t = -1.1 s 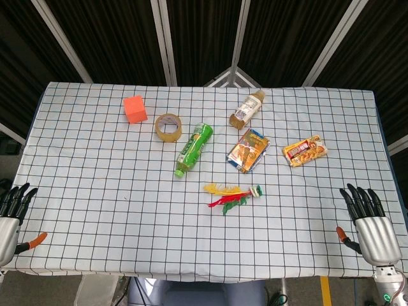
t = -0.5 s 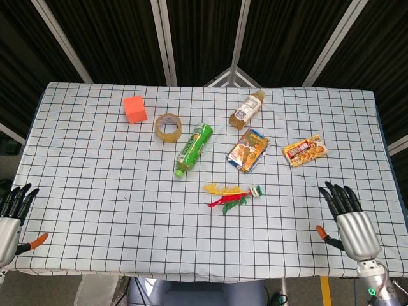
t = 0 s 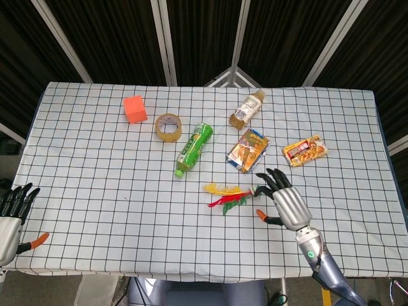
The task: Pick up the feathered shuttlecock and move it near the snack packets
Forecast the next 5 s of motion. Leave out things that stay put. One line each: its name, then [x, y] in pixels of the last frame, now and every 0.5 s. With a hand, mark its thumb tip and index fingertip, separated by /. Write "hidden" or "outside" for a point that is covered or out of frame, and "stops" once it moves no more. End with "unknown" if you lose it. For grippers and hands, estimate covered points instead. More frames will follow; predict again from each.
colorful feathered shuttlecock: [233, 196] [233, 196] [233, 196] [232, 197] [233, 185] [245, 176] [265, 174] [278, 177] [284, 180] [290, 179] [295, 187]
right robot hand: [258, 210]/[255, 195] [224, 214]/[222, 203] [213, 208]/[212, 201] [212, 206]/[213, 203] [223, 189]/[224, 186] [247, 176]/[248, 173] [273, 173]/[275, 169] [281, 175]/[283, 172] [287, 177]/[289, 174] [298, 181]/[301, 171] [309, 189]/[318, 155]

